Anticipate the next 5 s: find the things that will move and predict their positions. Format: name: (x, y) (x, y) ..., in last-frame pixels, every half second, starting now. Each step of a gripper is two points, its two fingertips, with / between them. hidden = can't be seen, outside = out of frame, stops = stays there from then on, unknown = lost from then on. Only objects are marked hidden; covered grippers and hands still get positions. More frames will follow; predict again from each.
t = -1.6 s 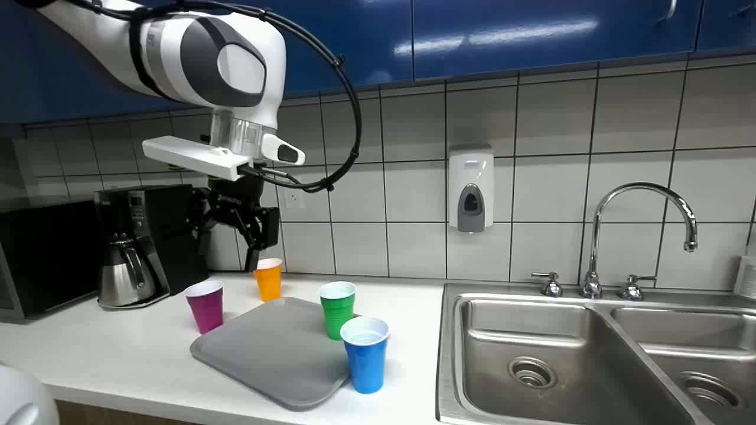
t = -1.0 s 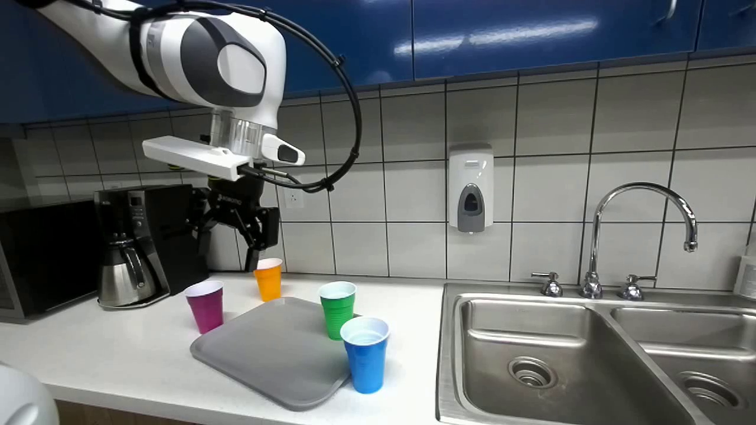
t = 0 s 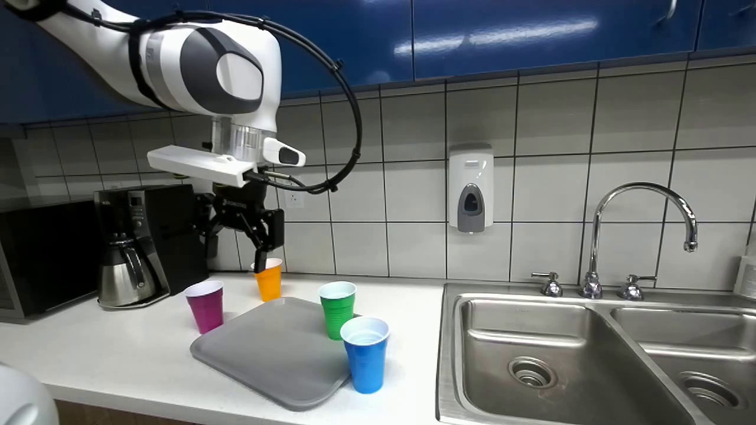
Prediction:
gripper: (261, 271)/(213, 260) (292, 274)/(246, 267) (329, 280)/(285, 275) (352, 289)/(309, 284) (362, 302)/(319, 297) (369, 315)/(327, 309) (371, 326)/(328, 320) (374, 333)/(332, 327) (377, 339)/(335, 332) (374, 341)/(342, 336) (362, 341)/(355, 340)

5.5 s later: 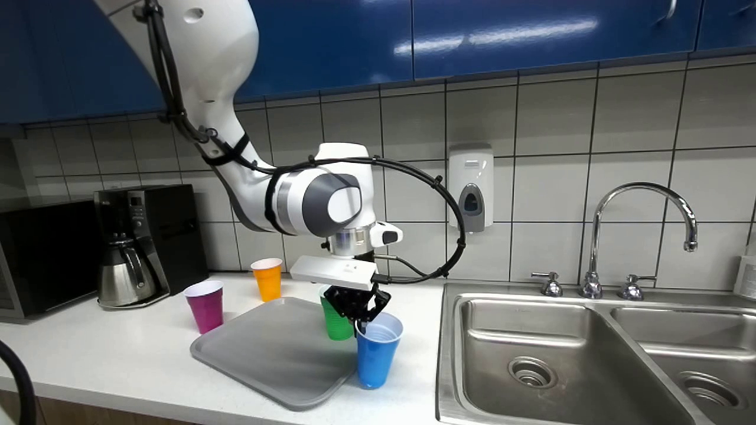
blue plastic cup: (377, 348) (371, 326) (354, 319) (340, 326) (330, 334) (327, 337) (325, 340) (323, 343) (323, 346) stops
gripper: (361, 336)/(360, 336) (357, 315)/(356, 315) (339, 309)/(338, 309) (323, 316)/(322, 316) (314, 325)/(313, 325) (311, 329)/(310, 329) (305, 332)/(304, 332) (306, 335)/(304, 335) (305, 337)/(304, 337) (308, 338)/(300, 339) (319, 335)/(286, 342)

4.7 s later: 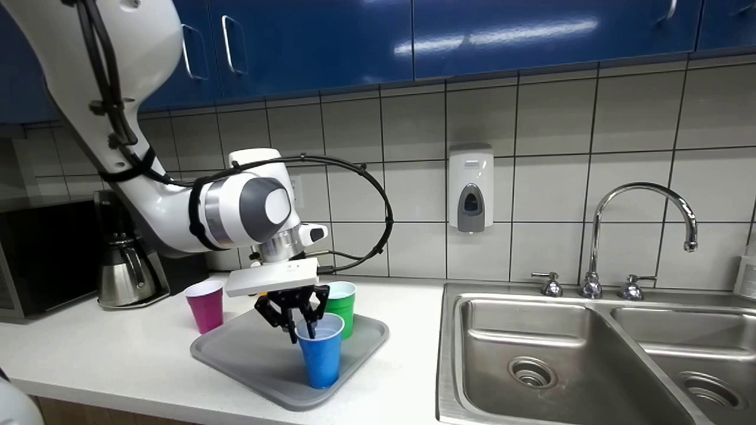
gripper: (312, 337)/(296, 340) (322, 333)/(281, 341) (316, 327)/(271, 332) (311, 311)/(267, 315) (301, 299)/(258, 300) (282, 290)/(240, 291) (258, 288)/(219, 287) (253, 284)/(217, 281) (244, 282)/(214, 276) (232, 281)/(210, 274) (232, 283)/(212, 275)

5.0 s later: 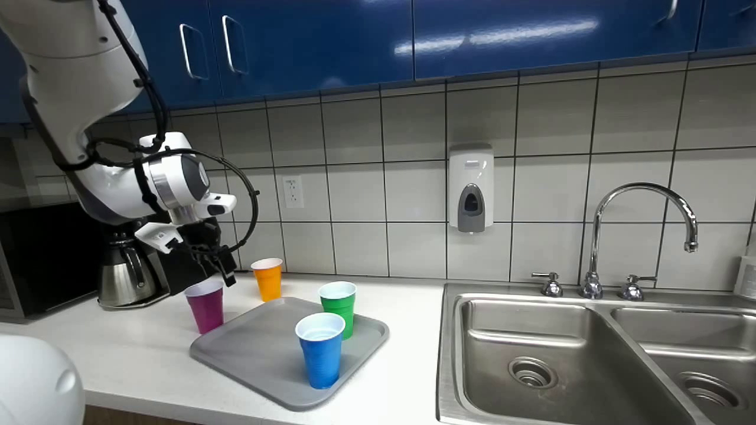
purple plastic cup: (207, 307) (207, 307) (207, 307) (207, 307) (207, 307) (207, 307) (207, 308) (206, 308) (204, 308) (198, 304) (192, 301)
gripper: (232, 283)/(212, 275) (227, 286)/(203, 279) (228, 285)/(200, 281) (229, 286)/(201, 283) (234, 288)/(205, 286) (236, 294)/(207, 293) (232, 299)/(211, 298) (222, 302)/(218, 302) (219, 301)/(217, 300) (217, 299)/(215, 299) (210, 297)/(208, 297)

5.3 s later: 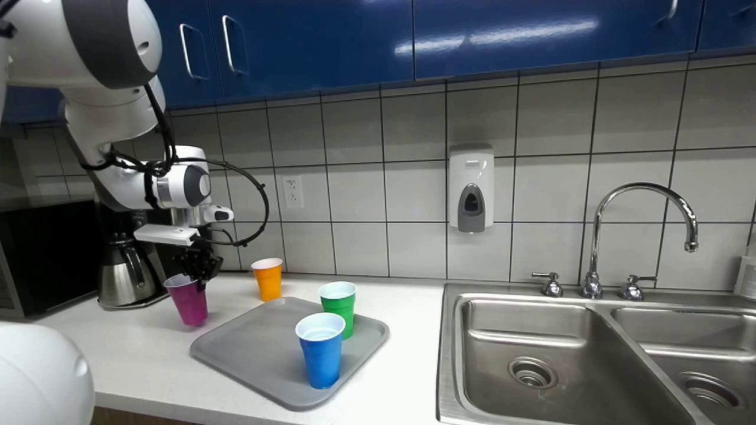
purple plastic cup: (188, 299) (184, 292) (194, 291) (206, 295) (213, 300) (214, 312) (214, 315) (215, 314) (216, 317) stops
gripper: (203, 291)/(201, 290) (202, 283)/(200, 283) (211, 280)/(208, 280) (225, 285)/(223, 285) (231, 290)/(228, 290) (232, 301)/(229, 300) (233, 304)/(230, 304) (233, 303)/(231, 303) (234, 307)/(232, 307) (234, 311)/(232, 311) (239, 312)/(227, 312)

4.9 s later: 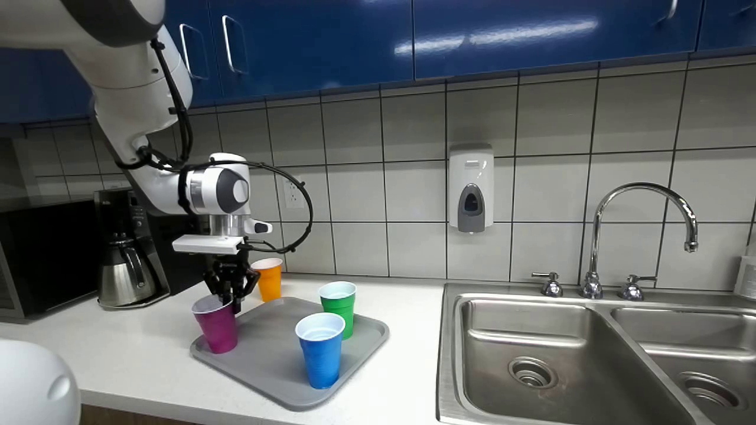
gripper: (237, 312)/(229, 312) (247, 310)/(218, 309) (249, 302)/(215, 300) (249, 290)/(215, 288) (249, 281)/(215, 278) (249, 280)/(215, 278) (249, 281)/(215, 278) (252, 276)/(219, 274) (261, 280)/(228, 280) (270, 284)/(239, 285) (276, 279)/(245, 280)

